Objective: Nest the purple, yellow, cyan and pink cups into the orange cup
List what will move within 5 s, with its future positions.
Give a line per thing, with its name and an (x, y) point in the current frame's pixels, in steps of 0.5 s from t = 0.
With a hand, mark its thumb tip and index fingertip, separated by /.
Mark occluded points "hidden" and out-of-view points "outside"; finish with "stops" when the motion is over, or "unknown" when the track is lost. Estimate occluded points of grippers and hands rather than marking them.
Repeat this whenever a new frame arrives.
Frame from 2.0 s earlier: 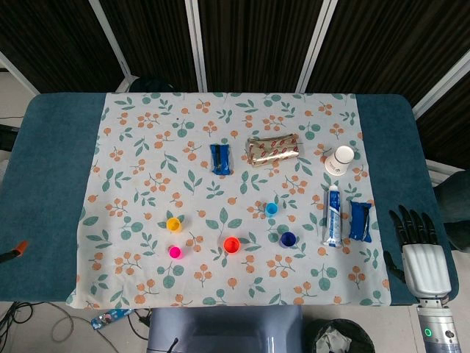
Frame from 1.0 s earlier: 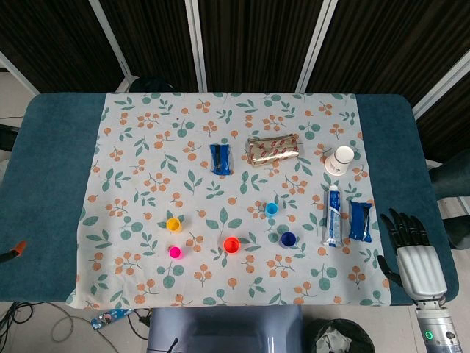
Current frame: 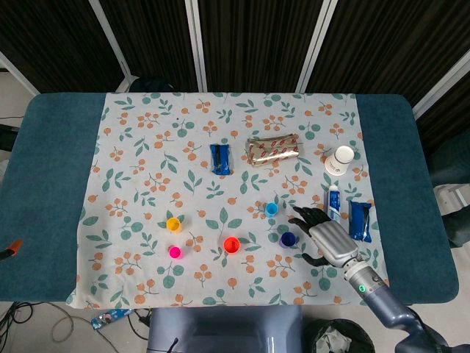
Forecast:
purple cup: (288, 240) (288, 240) (288, 240) (289, 241) (288, 240) (288, 240) (282, 239) (258, 243) (232, 247) (227, 245) (231, 244)
right robot hand: (303, 254)/(289, 221) (293, 254)/(283, 230) (287, 246)/(278, 229) (289, 247)/(281, 231) (290, 247)/(282, 231) (290, 248)/(282, 232) (284, 248)/(276, 232) (261, 252)/(251, 236) (236, 255)/(225, 241) (231, 252)/(221, 238) (235, 252)/(223, 233)

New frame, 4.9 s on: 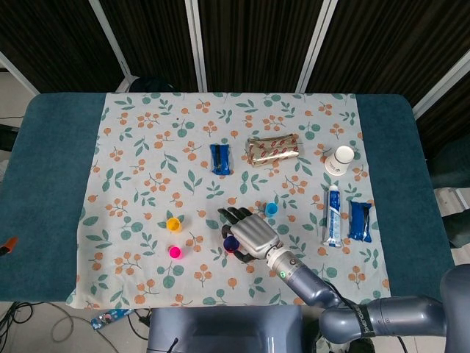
left robot hand: (17, 238)/(0, 195) (17, 237)/(0, 194) (20, 238)/(1, 193) (41, 240)/(14, 189) (101, 234)/(103, 183) (146, 236)/(161, 193) (168, 240)/(183, 202) (170, 236)/(181, 207) (174, 233)/(182, 215) stops
right robot hand: (235, 252)/(225, 238) (237, 252)/(217, 217) (272, 237)/(256, 199) (361, 251)/(358, 210) (372, 259)/(372, 218) (372, 258)/(373, 218) (372, 257)/(373, 217) (372, 257)/(374, 216) stops

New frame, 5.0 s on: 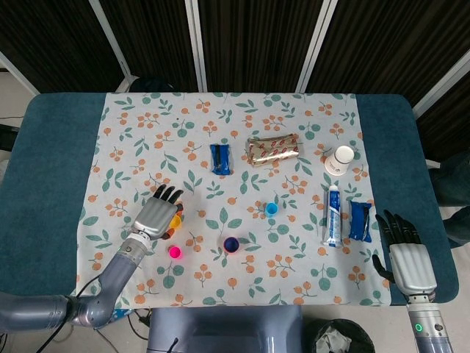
yellow cup: (174, 222) (197, 224) (224, 241) (231, 244) stops
left robot hand: (173, 230)/(180, 213) (195, 233)/(203, 216) (221, 249)/(231, 233) (229, 252)/(240, 234) (224, 250)/(242, 224) (202, 235)/(223, 195) (151, 215)/(158, 168) (89, 214)/(82, 166) (64, 217)/(47, 170) (58, 217)/(39, 171) (57, 216)/(38, 171)
right robot hand: (375, 255)/(377, 215) (375, 255)/(377, 215) (375, 254)/(377, 215) (377, 254)/(380, 214) (376, 254)/(379, 214) (362, 249)/(363, 209) (319, 235)/(308, 196) (288, 230)/(277, 200) (273, 224)/(265, 201) (272, 219)/(266, 201) (273, 218)/(268, 204)

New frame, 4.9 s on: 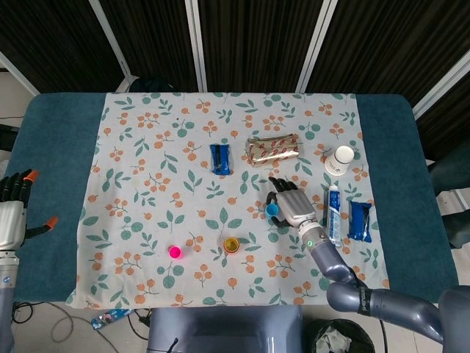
cyan cup: (272, 210) (271, 210) (267, 221) (248, 239) (239, 239) (237, 244) (235, 243) stops
left robot hand: (57, 216)/(38, 171) (55, 215)/(35, 171) (59, 219)/(40, 172) (59, 222)/(42, 174) (61, 227)/(46, 179) (60, 227)/(46, 179) (59, 226)/(45, 179) (59, 226)/(44, 179) (63, 230)/(49, 181) (84, 235)/(79, 190) (128, 246)/(137, 206)
right robot hand: (273, 218)/(268, 204) (272, 217)/(267, 204) (269, 228)/(263, 214) (250, 246)/(243, 232) (241, 246)/(234, 232) (239, 252)/(232, 237) (238, 250)/(231, 236) (241, 250)/(229, 221) (283, 240)/(270, 201) (358, 247)/(357, 206) (373, 256)/(374, 215)

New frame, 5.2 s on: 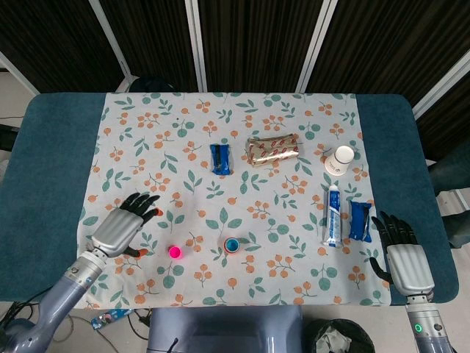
pink cup: (175, 252) (175, 252) (175, 252) (175, 252) (175, 252) (179, 250) (203, 241) (229, 244) stops
left robot hand: (147, 252)/(162, 213) (169, 264)/(184, 232) (174, 263)/(187, 239) (174, 262)/(184, 241) (174, 260)/(181, 244) (176, 257)/(183, 241) (200, 249)/(207, 232) (225, 252)/(235, 235) (230, 253)/(242, 234) (223, 252)/(244, 221) (186, 246)/(206, 200)
right robot hand: (372, 258)/(372, 217) (374, 257)/(375, 216) (375, 256)/(377, 215) stops

